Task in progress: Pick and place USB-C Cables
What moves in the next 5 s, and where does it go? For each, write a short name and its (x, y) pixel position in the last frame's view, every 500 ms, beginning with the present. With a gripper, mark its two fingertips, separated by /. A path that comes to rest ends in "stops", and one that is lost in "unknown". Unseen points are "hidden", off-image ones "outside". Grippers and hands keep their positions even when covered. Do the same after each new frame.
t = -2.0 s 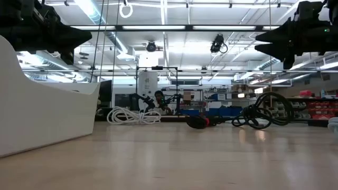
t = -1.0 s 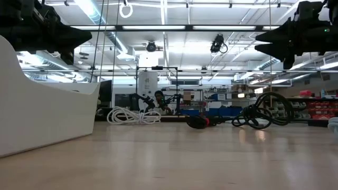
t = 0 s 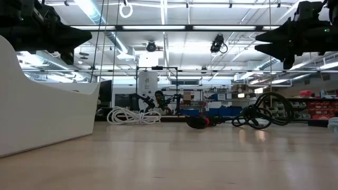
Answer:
white coiled cable: (134, 116) (134, 116) (134, 116) (134, 116) (134, 116) (134, 116) (134, 116) (134, 116) (134, 116) (130, 116) (126, 94)
robot's left gripper: (91, 36)/(90, 34) (91, 36)/(90, 34) (91, 36)/(90, 34) (91, 35)/(90, 33) (98, 39)/(98, 37) (118, 61)/(118, 60) (137, 80)/(141, 76) (143, 100)/(149, 98) (144, 113)/(148, 112) (135, 119)/(138, 119) (133, 119)/(134, 120)

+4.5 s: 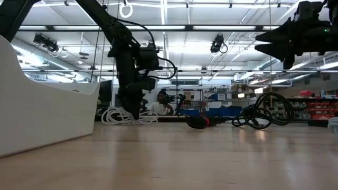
white coiled cable: (130, 116) (126, 93) (121, 69) (117, 45) (66, 23) (20, 41) (25, 66) hidden hidden hidden hidden
robot's left gripper: (134, 119)/(137, 119) (133, 119)/(134, 120) (130, 99)/(131, 98) (124, 52)/(128, 48) (74, 21)/(82, 13) outside/(8, 38) outside/(13, 75) (3, 64)/(31, 63) (107, 64)/(128, 56) (179, 82)/(194, 75) (191, 103)/(207, 99)

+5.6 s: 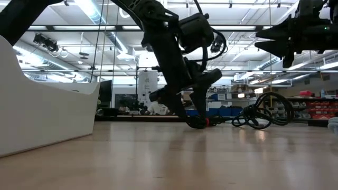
black cable with red strap: (207, 122) (208, 122) (212, 94) (150, 72) (87, 50) (45, 39) (17, 35) (10, 65) (13, 71) hidden hidden
robot's left gripper: (188, 121)/(205, 117) (192, 126)/(196, 126) (195, 93)/(197, 92) (163, 52)/(165, 52) (55, 28)/(59, 27) outside outside outside outside outside (74, 31)/(86, 27)

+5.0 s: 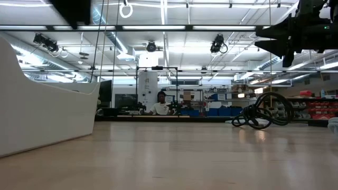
black looped cable: (263, 111) (263, 111) (263, 111) (263, 111) (263, 111) (263, 111) (263, 111) (263, 111) (263, 111) (260, 111) (247, 97)
robot's left gripper: (74, 31)/(86, 27) (189, 29)/(197, 25) (205, 37)/(207, 39) (218, 40)/(217, 43) (176, 61)/(174, 63) (154, 62)/(152, 63) (133, 48)/(131, 48) (111, 11)/(109, 10) outside outside outside
robot's right gripper: (255, 34)/(255, 44) (255, 34)/(255, 44) (255, 34)/(255, 44) (256, 34)/(255, 44) (250, 39)/(249, 52) (229, 52)/(232, 62) (227, 77)/(235, 81) (236, 94)/(245, 93) (239, 105)/(254, 104) (243, 118)/(256, 116) (242, 112)/(249, 111)

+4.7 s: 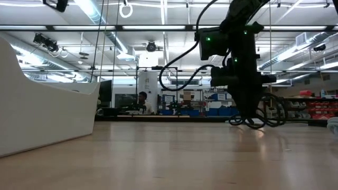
black looped cable: (259, 112) (240, 88) (156, 31) (52, 11) (41, 36) (38, 68) hidden hidden hidden hidden hidden
robot's right gripper: (242, 117)/(250, 116) (218, 93)/(225, 95) (151, 22)/(158, 35) outside/(85, 8) (16, 7)/(40, 26) (23, 47)/(56, 68) (102, 15)/(129, 38) (320, 74)/(328, 71) outside outside outside

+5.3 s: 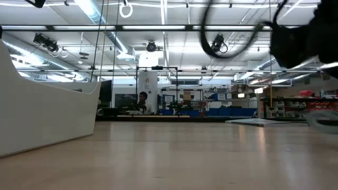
pale grey bundled cable: (330, 121) (220, 77) (137, 18) (76, 11) (3, 36) hidden hidden hidden hidden hidden hidden
robot's left gripper: outside outside outside outside outside outside outside outside outside outside (99, 11)/(96, 9)
robot's right gripper: outside (203, 68)/(208, 73) (132, 6)/(136, 14) outside outside/(16, 30) (91, 33)/(110, 46) (202, 51)/(212, 50) (240, 45)/(246, 45) (253, 63)/(256, 65) (261, 80)/(261, 80) (249, 50)/(249, 50)

